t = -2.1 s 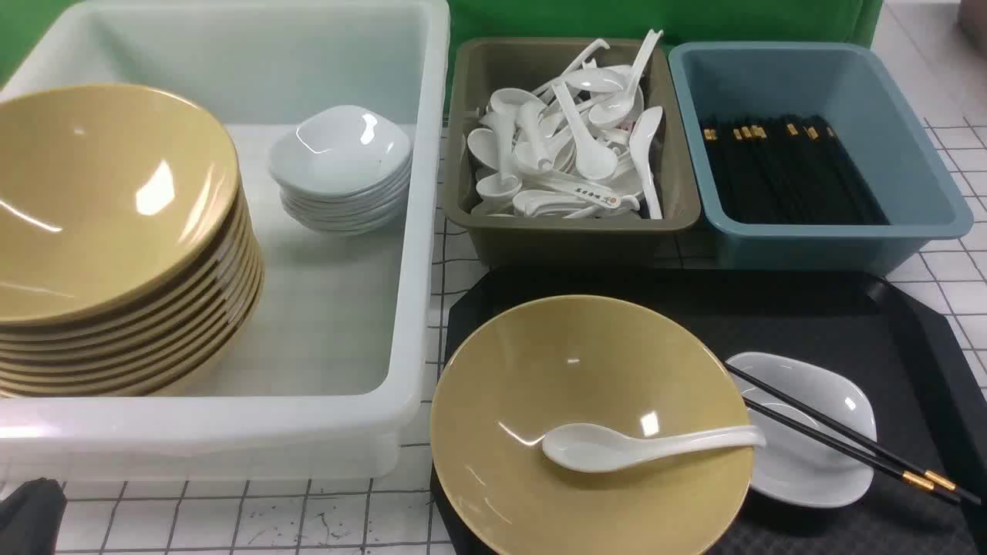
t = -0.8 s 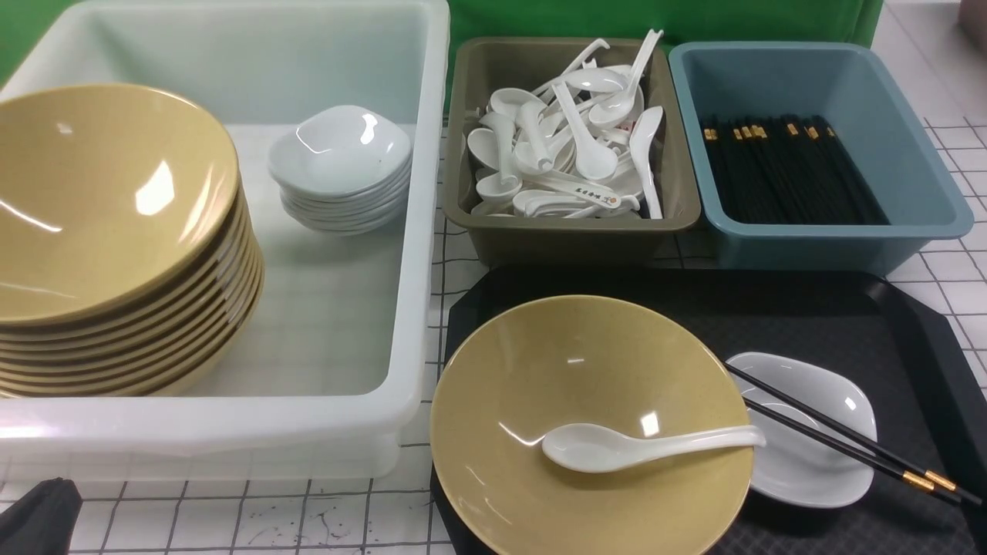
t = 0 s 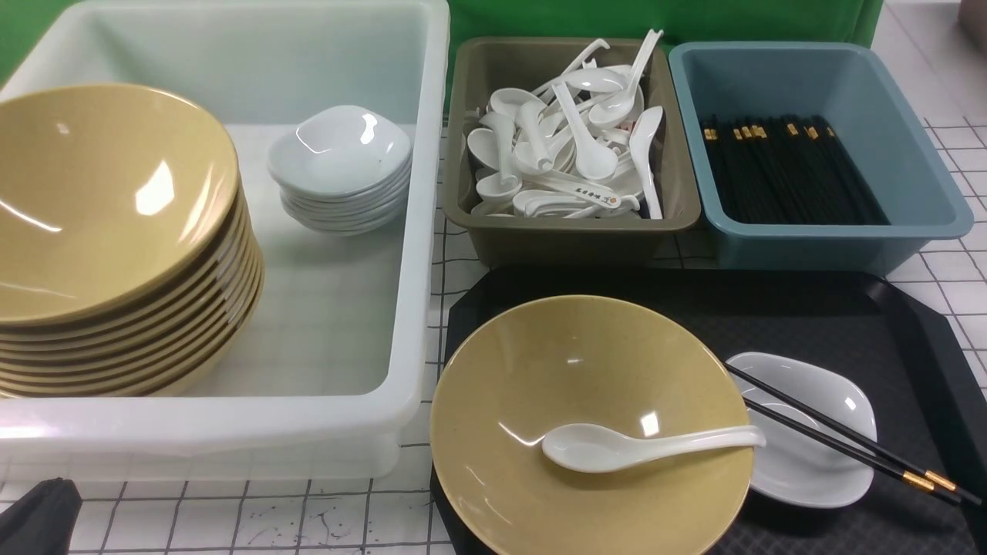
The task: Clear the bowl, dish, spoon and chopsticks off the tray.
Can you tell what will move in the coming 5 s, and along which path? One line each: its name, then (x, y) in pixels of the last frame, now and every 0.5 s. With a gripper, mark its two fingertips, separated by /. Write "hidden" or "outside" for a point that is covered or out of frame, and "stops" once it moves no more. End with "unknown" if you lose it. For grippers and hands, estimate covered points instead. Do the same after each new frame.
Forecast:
robot's left gripper: (63, 499)/(64, 499) (66, 495)/(67, 495) (112, 457)/(112, 456) (107, 424)/(107, 424) (102, 402)/(104, 402) (341, 359)/(342, 359) (446, 420)/(447, 421) (448, 416)/(448, 416) (464, 373)/(465, 374) (479, 327)/(480, 328) (477, 336)/(477, 337)
robot's right gripper: outside outside outside outside outside (895, 413)/(907, 388) (822, 448)/(834, 388) (823, 438)/(830, 407) (853, 414)/(854, 410) (859, 409)/(862, 402) (822, 455)/(841, 403)

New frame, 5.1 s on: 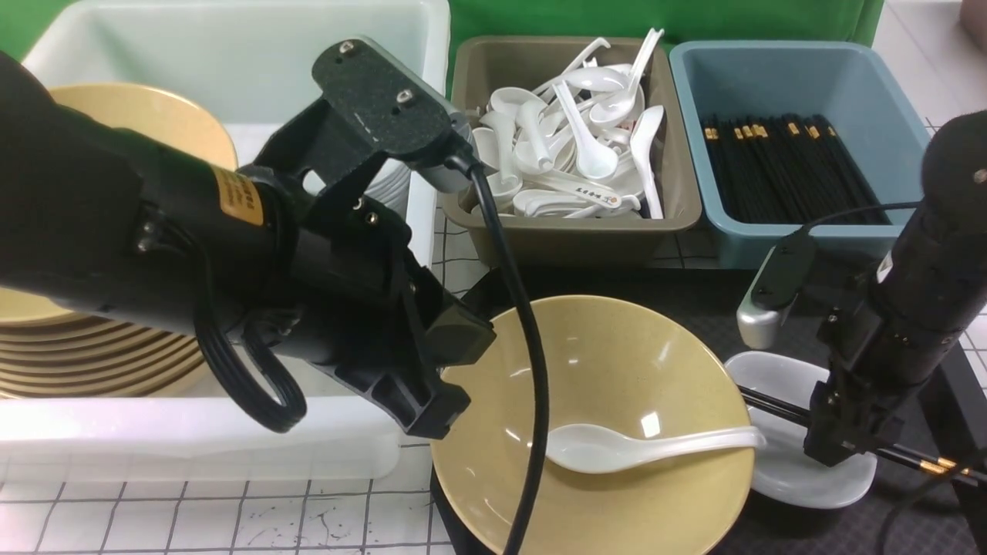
black chopsticks: (862, 436) (898, 429) (910, 285) (840, 106) (824, 133) (808, 159) (802, 170) stops
white soup spoon: (645, 447) (645, 447) (645, 447) (645, 447) (645, 447) (645, 447) (645, 447) (654, 443) (642, 232) (621, 150) (611, 159)
large tan bowl: (592, 429) (592, 429) (592, 429) (592, 429) (592, 429) (592, 429) (592, 429) (605, 427) stops
robot's left gripper: (476, 337)/(477, 338) (473, 347)/(474, 348) (529, 294)/(530, 294) (648, 61)/(649, 61) (594, 91)/(595, 92) (324, 306)/(325, 306) (288, 400)/(289, 401) (298, 397)/(299, 398) (336, 257)/(336, 257) (323, 170)/(324, 170) (393, 206)/(394, 207)
robot's right gripper: (819, 455)/(838, 404) (828, 445)/(833, 430) (870, 286)/(883, 272) (803, 55)/(822, 51) (785, 149)/(819, 142) (685, 201)/(721, 167) (640, 475)/(632, 407) (654, 489)/(645, 428) (616, 323)/(619, 289) (592, 113)/(617, 94) (635, 113)/(660, 91)

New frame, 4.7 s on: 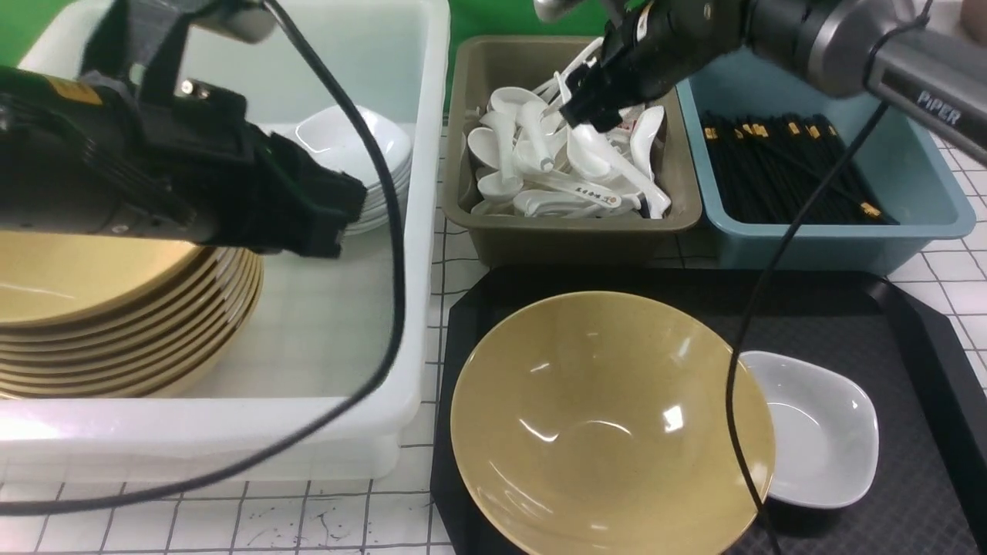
large tan bowl: (612, 426) (612, 426) (612, 426) (612, 426) (612, 426) (612, 394) (461, 271) (158, 124) (57, 157) (77, 190) (77, 190)
robot's left gripper: (350, 198)/(351, 198) (413, 245)/(414, 246) (498, 326)/(498, 327) (537, 348)/(541, 351) (521, 293)/(565, 340) (533, 349)/(548, 363) (474, 166)/(476, 166) outside outside outside (482, 221)/(556, 244)
robot's right gripper: (580, 111)/(628, 78) (672, 114)/(675, 110) (768, 144)/(772, 141) (917, 287)/(921, 283) (906, 278)/(911, 274) (892, 243)/(896, 239) (747, 100)/(751, 94) (562, 111)/(565, 105) (551, 128)/(554, 122) (583, 133)/(586, 126) (807, 158)/(812, 152)

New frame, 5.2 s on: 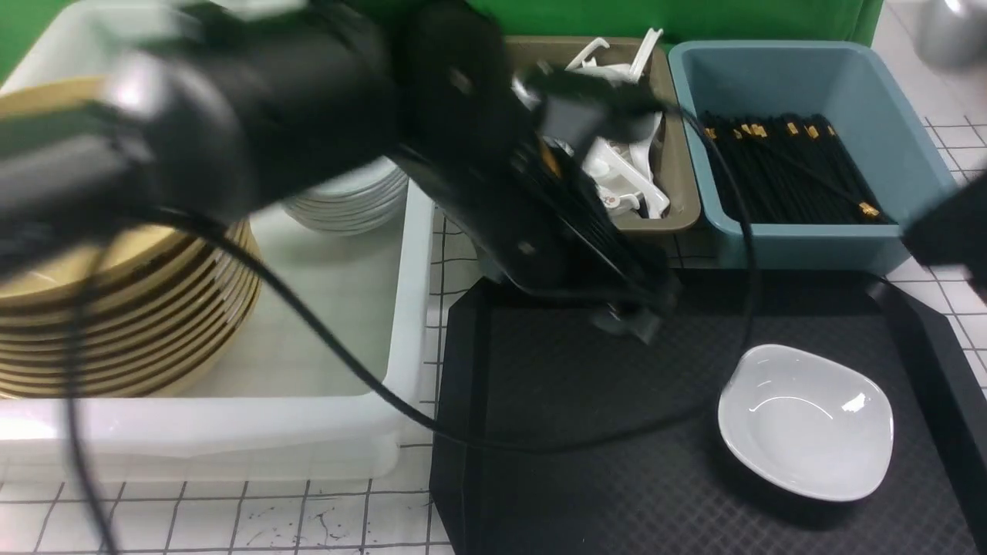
small white dish: (807, 422) (807, 422) (742, 366) (548, 196) (354, 27) (347, 75) (345, 113) (339, 142) stops
robot's left gripper: (568, 286)/(638, 315) (655, 372)/(720, 398) (736, 389)/(785, 411) (694, 243)/(696, 244) outside (293, 46)/(295, 46) (286, 77)/(311, 79) outside (55, 166)/(56, 166) outside outside
robot's right gripper: (913, 243)/(918, 237) outside outside outside (652, 139)/(656, 133) (615, 171)/(619, 165) (617, 160)/(621, 153) (630, 160)/(635, 153) (785, 178)/(793, 167) (936, 208)/(946, 196) (931, 213)/(942, 200)

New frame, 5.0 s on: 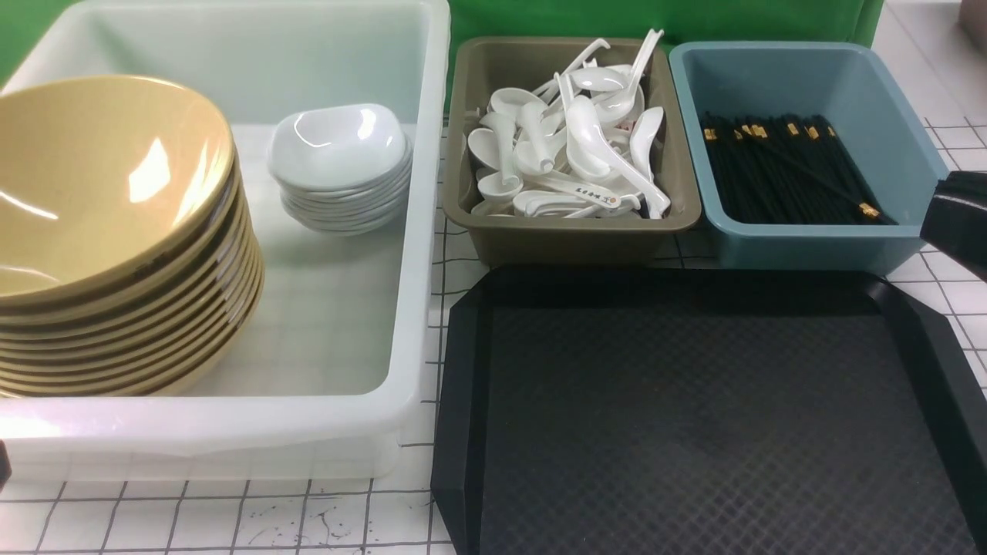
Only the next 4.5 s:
robot's left gripper: outside outside outside outside outside (26, 428)/(26, 428) (40, 492)/(40, 492) (61, 499)/(61, 499) stops
robot's right gripper: (931, 213)/(942, 200) (985, 202)/outside outside outside stops

